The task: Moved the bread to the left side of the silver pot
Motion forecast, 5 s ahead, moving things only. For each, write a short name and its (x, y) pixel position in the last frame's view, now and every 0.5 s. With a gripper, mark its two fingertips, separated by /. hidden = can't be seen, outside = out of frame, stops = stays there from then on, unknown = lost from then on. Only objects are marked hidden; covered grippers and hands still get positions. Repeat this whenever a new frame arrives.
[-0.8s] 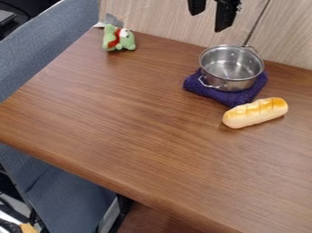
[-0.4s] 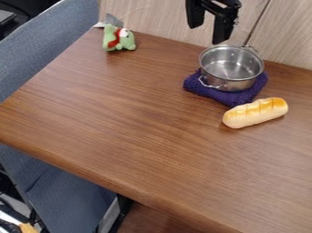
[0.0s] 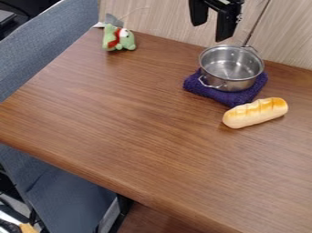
toy bread loaf: (255, 113) (255, 113) (255, 113) (255, 113) (255, 113) (260, 115) (264, 116) (245, 85) (226, 53) (189, 35) (163, 44)
black robot gripper: (200, 24)/(223, 39) (214, 38)/(238, 59) (232, 63)/(253, 86) (228, 96)/(248, 119) (226, 108)/(244, 132) (231, 114)/(246, 134) (236, 119)/(249, 135) (215, 91)/(230, 106) (195, 64)/(212, 78) (163, 48)/(181, 61) (141, 57)/(160, 67)

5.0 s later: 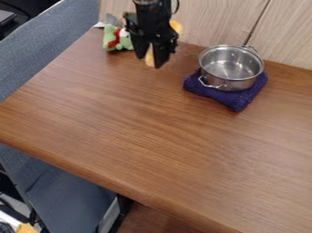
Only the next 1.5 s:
toy bread loaf: (163, 44) (162, 60) (163, 62) (163, 64)
black robot gripper: (141, 57)/(160, 67) (141, 71)/(160, 80) (142, 67)/(163, 78) (143, 63)/(167, 76)

